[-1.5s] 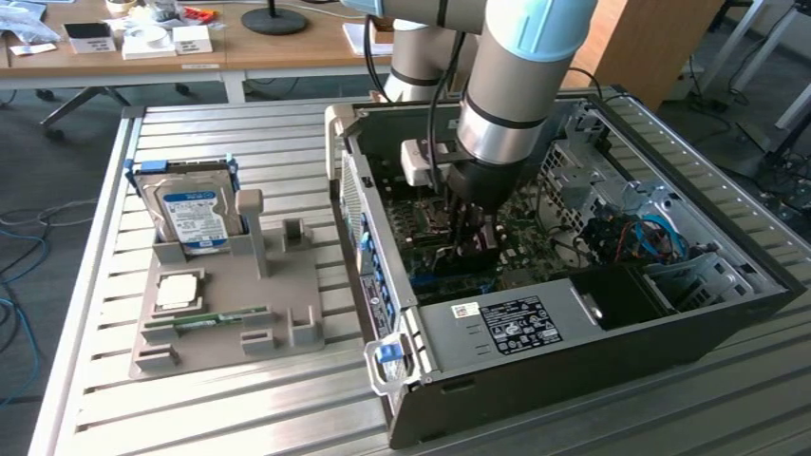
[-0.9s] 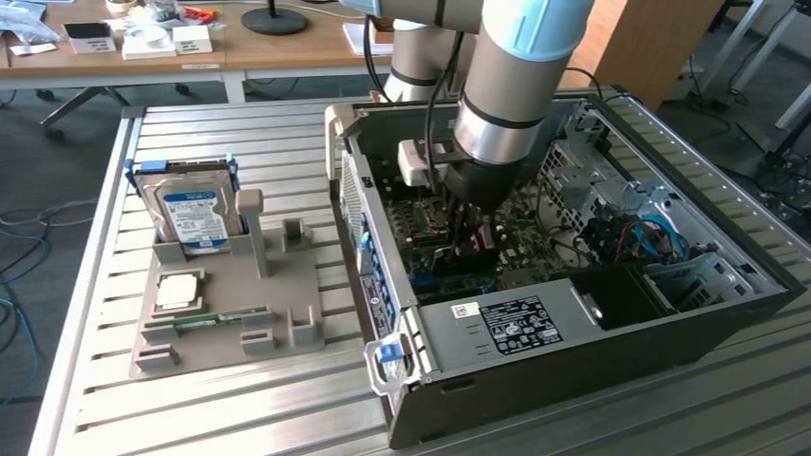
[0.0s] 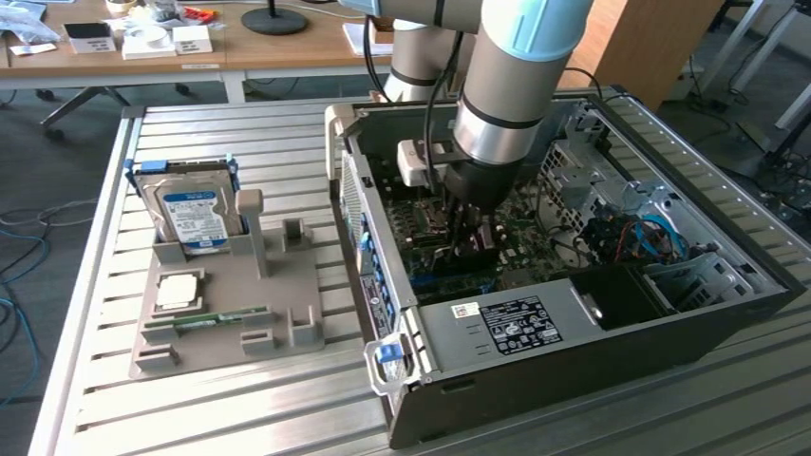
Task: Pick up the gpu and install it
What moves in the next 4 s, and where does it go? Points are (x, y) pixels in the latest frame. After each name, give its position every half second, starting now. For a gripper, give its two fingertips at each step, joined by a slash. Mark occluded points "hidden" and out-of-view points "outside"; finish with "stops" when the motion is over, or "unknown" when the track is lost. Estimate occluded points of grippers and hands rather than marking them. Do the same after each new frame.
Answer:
gripper: (453, 246)/(457, 257) (453, 246)/(457, 257) (452, 243)/(458, 259) (451, 239)/(459, 262) (452, 235)/(461, 258) (455, 226)/(463, 249) (457, 216)/(466, 239) (459, 207)/(468, 231) (461, 201)/(470, 225)

